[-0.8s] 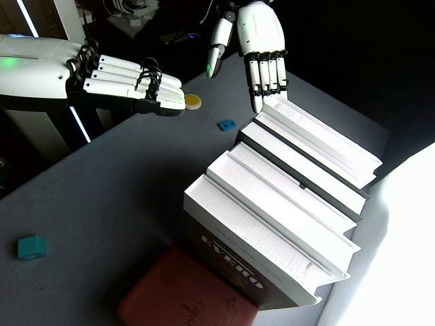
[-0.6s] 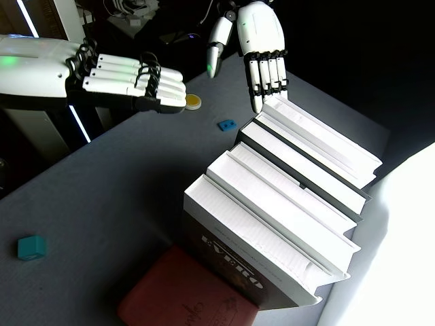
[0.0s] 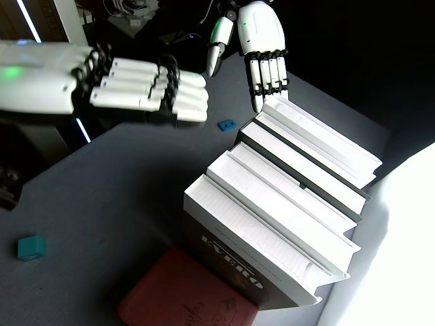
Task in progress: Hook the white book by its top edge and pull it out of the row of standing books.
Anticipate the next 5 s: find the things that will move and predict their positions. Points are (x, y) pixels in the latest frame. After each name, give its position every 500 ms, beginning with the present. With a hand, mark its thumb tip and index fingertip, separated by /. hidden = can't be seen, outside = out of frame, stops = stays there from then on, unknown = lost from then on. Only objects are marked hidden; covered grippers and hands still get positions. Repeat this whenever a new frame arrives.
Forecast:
white hardcover book: (260, 230) (260, 230) (260, 230) (260, 230) (260, 230) (259, 230) (256, 227) (249, 218) (240, 208) (233, 200) (223, 190)
left white robot hand: (139, 85)/(205, 81) (152, 93)/(225, 91) (165, 108)/(237, 119) (175, 121)/(246, 141) (176, 130)/(247, 150) (177, 138)/(245, 162) (166, 134)/(233, 156) (151, 125)/(216, 143) (135, 117)/(199, 131) (125, 111)/(187, 125) (114, 102)/(174, 116)

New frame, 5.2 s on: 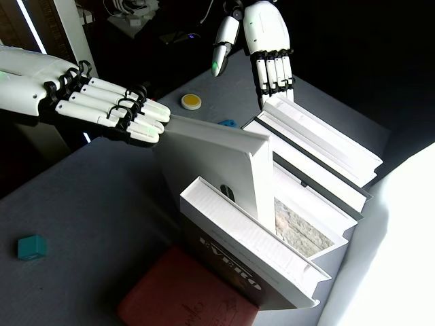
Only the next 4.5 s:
white hardcover book: (220, 187) (212, 179) (207, 190) (205, 192) (201, 197) (199, 198) (193, 203) stops
left white robot hand: (110, 100)/(170, 112) (102, 96)/(160, 105) (99, 110)/(149, 132) (99, 120)/(148, 145) (95, 129)/(143, 156) (93, 135)/(140, 159) (87, 133)/(132, 155) (81, 116)/(130, 136) (91, 87)/(144, 103) (101, 64)/(160, 76)

